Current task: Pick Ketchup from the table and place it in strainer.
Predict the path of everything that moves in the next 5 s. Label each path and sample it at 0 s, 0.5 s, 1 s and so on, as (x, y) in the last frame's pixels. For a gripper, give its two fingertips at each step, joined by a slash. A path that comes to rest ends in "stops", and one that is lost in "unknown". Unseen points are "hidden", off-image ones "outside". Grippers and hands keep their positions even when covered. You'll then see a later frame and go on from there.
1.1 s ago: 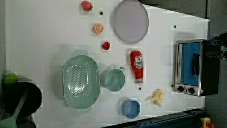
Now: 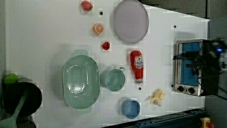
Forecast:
red ketchup bottle: (137, 66) (137, 66) (137, 66) (143, 64) (152, 62) (161, 60) (163, 62) (136, 68) (110, 75) (92, 79) (82, 81)
robot gripper: (173, 58)/(186, 66) (152, 62)/(165, 64) (140, 66)/(150, 67) (141, 68)/(150, 68) (149, 66)/(158, 67) (158, 65)/(166, 66) (159, 68)/(167, 69) (132, 75)/(140, 77) (105, 82)/(112, 84) (86, 84)/(95, 85) (78, 82)/(89, 84)

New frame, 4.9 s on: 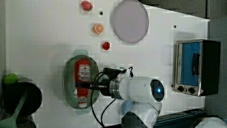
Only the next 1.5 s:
robot gripper: (76, 85)/(86, 85) (86, 75)/(101, 79) (135, 55)/(149, 64) (190, 54)/(198, 70)

